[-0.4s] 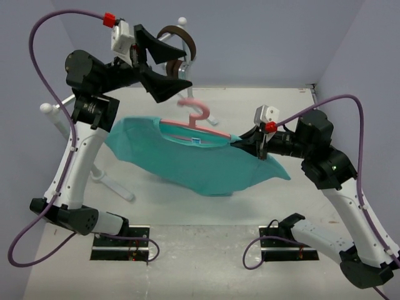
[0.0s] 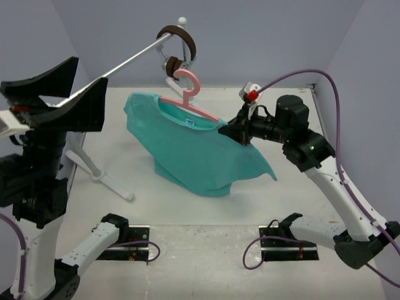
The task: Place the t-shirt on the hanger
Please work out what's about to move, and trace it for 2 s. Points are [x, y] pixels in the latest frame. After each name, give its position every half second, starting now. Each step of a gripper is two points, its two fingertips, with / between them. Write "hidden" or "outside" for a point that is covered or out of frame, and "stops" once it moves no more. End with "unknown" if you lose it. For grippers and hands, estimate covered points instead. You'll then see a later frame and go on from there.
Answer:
teal t-shirt: [195, 147] [164, 131] [159, 123] [159, 129] [159, 130]
pink plastic hanger: [188, 104] [149, 78] [133, 71] [137, 83] [137, 83]
robot's left gripper: [78, 54]/[105, 72] [84, 120]/[113, 132] [108, 131]/[134, 139] [108, 134]/[134, 141] [105, 147]/[131, 148]
robot's right gripper: [219, 129]/[220, 128] [172, 102]/[172, 102] [157, 101]/[157, 100] [157, 117]/[173, 106] [235, 116]/[262, 110]

